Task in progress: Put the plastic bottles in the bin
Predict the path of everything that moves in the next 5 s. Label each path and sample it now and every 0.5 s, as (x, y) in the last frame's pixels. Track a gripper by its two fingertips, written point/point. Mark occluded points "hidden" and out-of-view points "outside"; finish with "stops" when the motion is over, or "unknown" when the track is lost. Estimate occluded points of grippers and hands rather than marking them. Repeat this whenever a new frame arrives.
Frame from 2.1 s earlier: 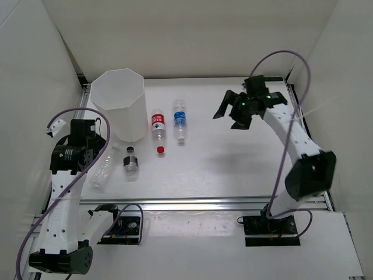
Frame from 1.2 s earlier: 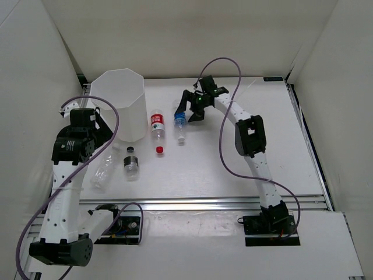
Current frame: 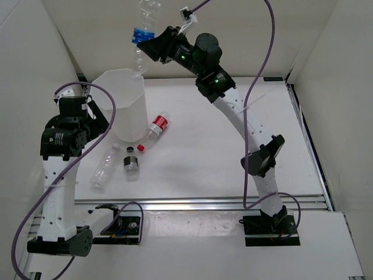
blue-label bottle: (143, 35) (132, 57) hidden hidden hidden hidden hidden hidden hidden hidden hidden
red-label bottle: (154, 131) (154, 131) (154, 131) (154, 131) (154, 131) (154, 131) (159, 129) (169, 131) (170, 140) (176, 109) (153, 66)
robot's left gripper: (81, 137)/(103, 125) (81, 140)/(104, 129) (78, 143)/(100, 129) (84, 154)/(101, 136) (89, 158)/(103, 138) (94, 158)/(107, 139) (96, 159)/(108, 139) (97, 161)/(111, 142) (101, 158)/(115, 141) (94, 156)/(109, 138) (94, 151)/(112, 137)
robot's right gripper: (140, 43)/(145, 43) (127, 65)/(133, 63) (145, 66)/(161, 67) (177, 108)/(186, 123) (167, 104)/(175, 118) (158, 111)/(166, 124) (159, 117)/(164, 125) (154, 118)/(161, 127) (158, 129)/(161, 132) (172, 90)/(177, 94) (142, 50)/(147, 50)

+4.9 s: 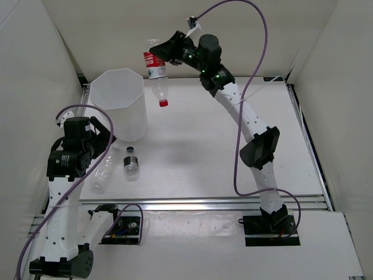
red-label bottle: (157, 71) (141, 50) (129, 70) (123, 82) (122, 85) (122, 85) (122, 85) (122, 85) (122, 85) (122, 85) (126, 81)
clear unlabelled bottle: (105, 167) (105, 167) (105, 167) (105, 167) (105, 167) (106, 167) (109, 166) (115, 165) hidden (108, 87) (116, 96)
robot's left gripper: (94, 152)/(111, 136) (93, 153)/(113, 140) (98, 165)/(116, 152) (93, 161)/(111, 147) (92, 162)/(110, 150) (97, 166)/(116, 158) (103, 163)/(115, 158) (107, 164)/(117, 159) (78, 106)/(88, 96) (91, 71)/(101, 63) (85, 81)/(104, 69)
robot's right gripper: (150, 50)/(155, 51) (138, 31)/(144, 29) (127, 54)/(132, 52) (136, 42)/(151, 46) (216, 65)/(225, 82) (216, 85)/(226, 100) (223, 90)/(232, 104) (223, 101)/(233, 114) (220, 108)/(231, 120) (220, 111)/(232, 123) (222, 114)/(234, 125)

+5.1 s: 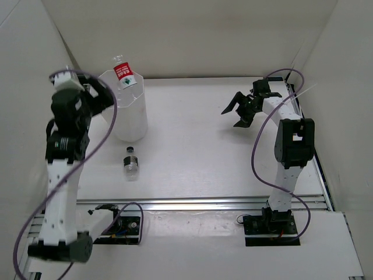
small black-label bottle: (131, 162) (131, 161) (138, 152) (156, 139) (169, 136) (174, 132) (173, 135) (171, 141) (169, 145) (165, 143) (160, 143)
robot's left gripper: (88, 100)/(109, 90) (127, 163)/(144, 158) (127, 165)/(144, 160) (130, 162)/(148, 158) (141, 145)/(158, 143) (145, 153)/(162, 153) (135, 155)/(153, 152) (124, 158)/(143, 153) (135, 157)/(153, 151) (146, 159)/(163, 153) (154, 145)/(172, 141)
robot's right gripper: (222, 114)/(233, 126) (219, 117)/(232, 128) (221, 116)/(233, 126) (224, 114)/(237, 125) (208, 110)/(217, 120) (176, 116)/(184, 126) (168, 122)/(177, 129) (162, 129)/(172, 132) (164, 139)/(176, 143) (169, 139)/(181, 144) (171, 132)/(183, 138)

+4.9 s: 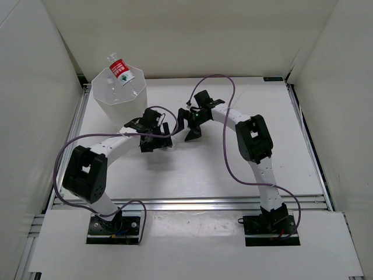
red-label bottle: (125, 76) (125, 76) (125, 76) (125, 76) (123, 75) (122, 74) (121, 75) (119, 77) stops
small black-label bottle: (161, 142) (156, 147) hidden hidden hidden (143, 142) (144, 141) (148, 136) stops
robot's left gripper: (153, 150)/(170, 146) (152, 149)/(169, 144) (151, 156)/(168, 151) (147, 155)/(164, 149) (134, 150)/(152, 143) (134, 147)/(152, 145) (136, 148)/(154, 147) (131, 125)/(152, 117) (118, 137)/(138, 127) (116, 143)/(135, 134) (103, 145)/(120, 133)
robot's right gripper: (172, 135)/(184, 141) (167, 125)/(178, 131) (174, 131)/(184, 138) (168, 128)/(177, 134) (162, 129)/(171, 137) (161, 127)/(169, 136) (164, 119)/(172, 130) (151, 131)/(163, 141) (145, 126)/(156, 136) (142, 126)/(152, 135) (144, 131)/(152, 137)

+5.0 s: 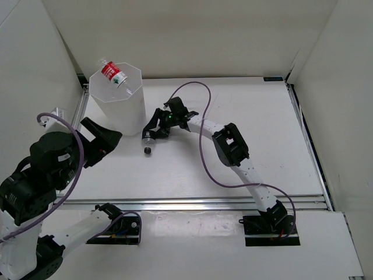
small black-label bottle: (149, 140) (149, 119) (141, 73) (139, 60) (132, 78) (164, 127) (179, 126) (180, 120) (182, 115) (183, 114) (180, 114)
robot's left gripper: (103, 145)/(120, 133) (86, 150)/(100, 135) (98, 155)/(114, 141) (108, 158)/(125, 146) (107, 161)/(124, 148) (101, 160)/(116, 146) (103, 161)/(118, 147) (105, 164)/(120, 149) (108, 165)/(124, 150) (107, 166)/(123, 151) (103, 167)/(117, 150)
robot's right gripper: (144, 131)/(152, 137) (141, 109)/(150, 112) (136, 64)/(146, 64) (134, 54)/(144, 52) (124, 76)/(138, 72) (161, 52)/(173, 57) (173, 93)/(187, 99) (180, 98)/(193, 103) (176, 104)/(187, 108) (175, 108)/(187, 112) (175, 113)/(184, 116)

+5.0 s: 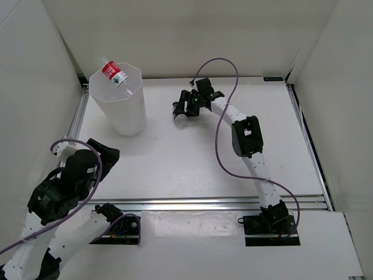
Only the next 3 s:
red-label bottle: (118, 78) (118, 78) (115, 79) (122, 105) (124, 108) stops
small black-label bottle: (180, 114) (179, 110) (147, 56) (124, 73) (116, 85) (112, 92) (112, 92)
robot's left gripper: (103, 167)/(117, 150) (102, 169)/(115, 152) (102, 169)/(118, 155) (104, 171)/(122, 159) (103, 171)/(122, 161) (90, 172)/(105, 157) (84, 179)/(98, 162)
robot's right gripper: (175, 113)/(184, 116) (174, 110)/(181, 112) (140, 56)/(146, 58) (120, 72)/(126, 74) (121, 74)/(134, 76) (184, 67)/(196, 80) (206, 108)/(220, 122)

